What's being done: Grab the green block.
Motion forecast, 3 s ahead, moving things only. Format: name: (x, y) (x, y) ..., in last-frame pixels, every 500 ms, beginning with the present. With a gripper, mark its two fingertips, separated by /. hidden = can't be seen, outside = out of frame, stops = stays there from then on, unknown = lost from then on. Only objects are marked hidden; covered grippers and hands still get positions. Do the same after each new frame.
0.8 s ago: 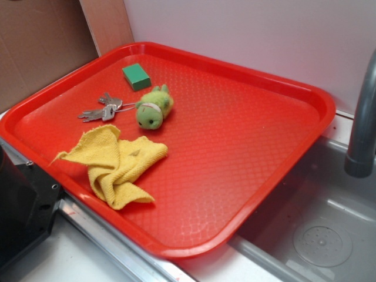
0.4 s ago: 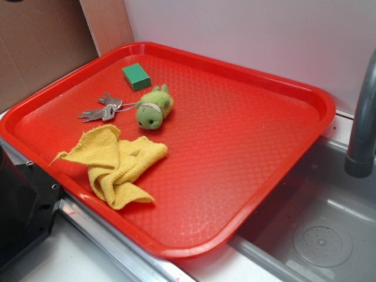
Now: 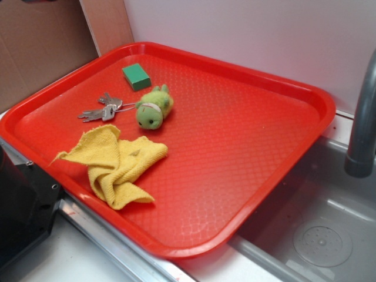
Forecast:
green block: (137, 77) (137, 77) (137, 77) (137, 77) (138, 77) (140, 76) (128, 65)
robot's right gripper: outside (17, 26)/(69, 13) (53, 43)/(98, 26) (91, 65)/(128, 50) (116, 77)/(149, 65) (125, 79)/(149, 70) (119, 69)/(147, 67)

